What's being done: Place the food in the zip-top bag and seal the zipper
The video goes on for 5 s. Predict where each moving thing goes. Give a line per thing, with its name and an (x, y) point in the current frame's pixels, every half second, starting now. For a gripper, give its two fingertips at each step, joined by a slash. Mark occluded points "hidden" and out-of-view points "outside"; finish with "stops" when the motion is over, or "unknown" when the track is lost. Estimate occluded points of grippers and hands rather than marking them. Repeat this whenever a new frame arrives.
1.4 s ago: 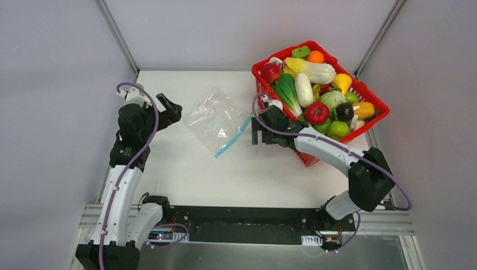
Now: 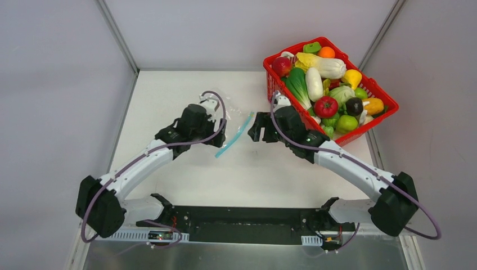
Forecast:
clear zip-top bag with blue zipper: (218, 122) (218, 122) (218, 122) (218, 122) (218, 122) (218, 122) (218, 122) (217, 124) (216, 127) (216, 129) (214, 132)
robot's left gripper: (206, 132)/(224, 138) (217, 128)/(233, 136) (218, 131)/(233, 138) (223, 136)/(234, 141) (224, 137)/(234, 142) (225, 140)/(234, 145) (231, 141)/(231, 141) (232, 144)/(232, 144) (228, 143)/(228, 143) stops
robot's right gripper: (249, 132)/(264, 131) (258, 123)/(271, 123) (261, 125)/(274, 127) (267, 125)/(280, 128) (267, 125)/(280, 129) (266, 128)/(279, 132) (263, 131)/(274, 136) (261, 130)/(271, 135) (252, 131)/(263, 135) (247, 132)/(257, 136) (238, 132)/(244, 136)

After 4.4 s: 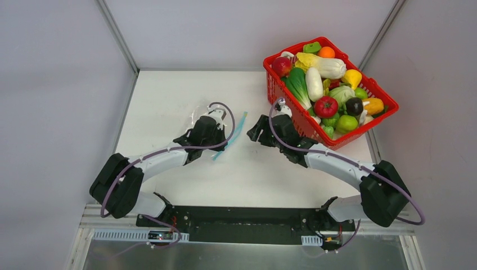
robot's left gripper: (226, 143)/(226, 143) (225, 142)/(225, 142) (225, 142)/(225, 142) (226, 143)/(226, 143) (220, 138)/(231, 141) (208, 133)/(220, 138) (203, 129)/(217, 135) (217, 131)/(231, 139) (214, 129)/(222, 134) (217, 128)/(218, 128) (206, 126)/(206, 126)
robot's right gripper: (248, 133)/(259, 136) (240, 133)/(247, 136) (232, 132)/(236, 136) (232, 136)/(232, 136) (233, 132)/(233, 132) (235, 133)/(235, 133) (236, 133)/(236, 133) (235, 131)/(235, 131) (236, 130)/(236, 130) (239, 134)/(239, 134) (243, 134)/(243, 134)

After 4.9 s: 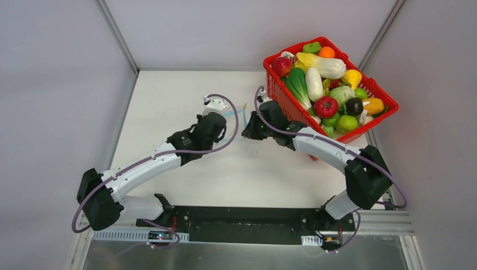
clear zip-top bag with blue zipper: (222, 128) (216, 130) (212, 133) (211, 133) (209, 133) (209, 133) (209, 133) (209, 133) stops
dark purple mangosteen with green top: (354, 106) (354, 106) (354, 106) (354, 106) (354, 106) (354, 106) hidden (354, 106) (352, 106) (349, 100) (300, 95)
robot's left gripper: (208, 127)/(208, 127) (209, 130)/(209, 130) (206, 135)/(206, 135) (208, 135)/(208, 135) (207, 135)/(207, 135) (207, 135)/(207, 135) (207, 135)/(207, 135) (208, 136)/(208, 136) (209, 137)/(209, 137) stops
robot's right gripper: (243, 134)/(243, 134) (235, 136)/(235, 136) (231, 139)/(231, 139) (232, 138)/(234, 138) (228, 136)/(241, 137) (247, 117)/(263, 116) (303, 91)/(319, 98) (352, 92)/(366, 105) (349, 99)/(363, 111) (351, 96)/(362, 107) (303, 86)/(313, 92)

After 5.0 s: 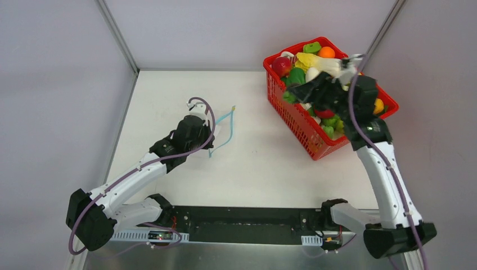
dark purple mangosteen with green top: (292, 95) (232, 131) (233, 128) hidden hidden hidden hidden hidden hidden hidden hidden
red tomato: (326, 107) (326, 107) (326, 107) hidden hidden hidden (326, 107) (326, 107) (326, 107) (325, 104) (305, 99)
robot's right gripper: (291, 89)/(301, 94) (228, 129)/(238, 129) (228, 124)/(241, 125) (229, 120)/(245, 119) (266, 97)/(283, 101) (298, 86)/(320, 95) (327, 91)/(346, 105) (321, 98)/(338, 110) (319, 101)/(335, 112) (320, 99)/(335, 109) (308, 92)/(320, 101)

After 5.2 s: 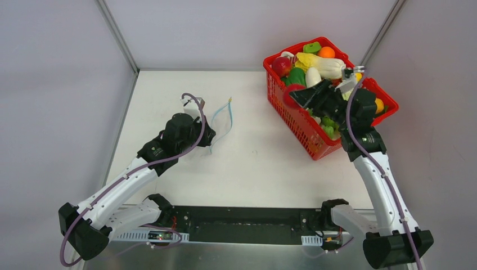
clear zip-top bag with blue zipper: (212, 126) (219, 130) (223, 132) (224, 133) (220, 132) stops
red tomato: (295, 96) (252, 119) (239, 129) (237, 133) (224, 131) (220, 130) stops
robot's left gripper: (214, 132)/(214, 132) (222, 136)/(222, 136) (225, 139)/(225, 139) (223, 136)/(223, 136) (216, 130)/(216, 130) (215, 132)/(215, 132) stops
robot's right gripper: (290, 93)/(300, 98) (240, 121)/(250, 122) (229, 126)/(241, 125) (231, 132)/(245, 130) (229, 127)/(243, 124) (243, 116)/(256, 119) (242, 117)/(257, 119) (280, 93)/(301, 98) (330, 91)/(344, 102) (308, 82)/(321, 92) (274, 64)/(294, 68)

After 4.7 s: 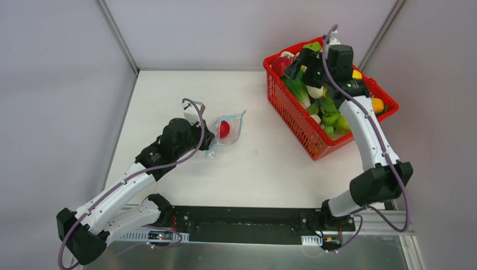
dark red pomegranate: (282, 66) (282, 66) (282, 66) (280, 69) (268, 77) (249, 104) (230, 133) (221, 139) (216, 139) stops
robot's right gripper: (286, 70)/(303, 77) (272, 62)/(293, 65) (274, 68)/(290, 69) (276, 68)/(292, 70) (265, 77)/(276, 78) (230, 125)/(237, 121) (226, 134)/(237, 131) (217, 132)/(231, 126) (241, 102)/(260, 100) (285, 57)/(301, 65) (280, 59)/(293, 66)

